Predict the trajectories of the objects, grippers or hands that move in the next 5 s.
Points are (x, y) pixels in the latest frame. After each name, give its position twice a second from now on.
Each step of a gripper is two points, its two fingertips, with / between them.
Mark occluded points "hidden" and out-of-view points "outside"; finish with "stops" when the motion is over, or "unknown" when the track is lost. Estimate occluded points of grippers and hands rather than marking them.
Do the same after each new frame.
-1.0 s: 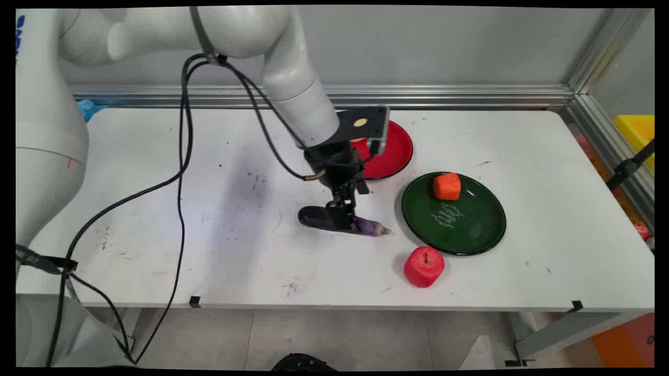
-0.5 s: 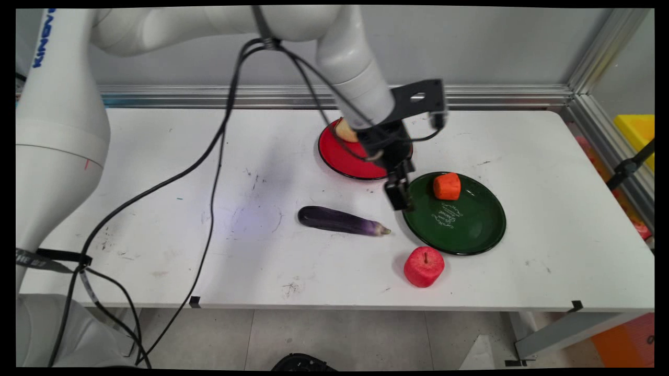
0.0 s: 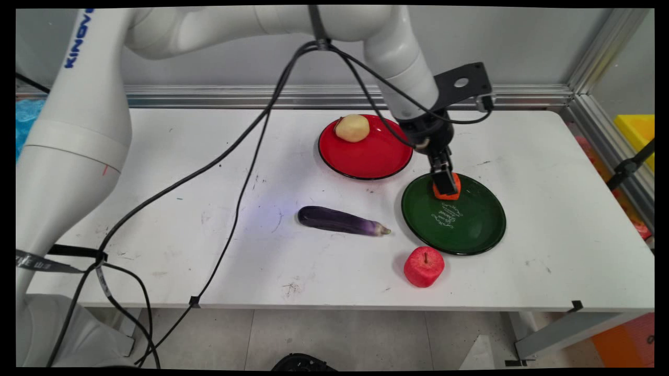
orange carrot piece: (447, 187) (447, 187) (447, 187) (447, 187) (448, 188) (451, 184) (444, 176) (419, 175) (388, 177) (359, 179) (352, 185)
black gripper: (450, 194)/(445, 162) (461, 195)/(454, 164) (456, 199)/(451, 168) (452, 202)/(447, 173) (451, 202)/(447, 180) (454, 197)/(450, 177) (447, 190)/(444, 170) (420, 190)/(421, 170) (388, 192)/(392, 172) (357, 195)/(364, 175) (349, 201)/(357, 180)

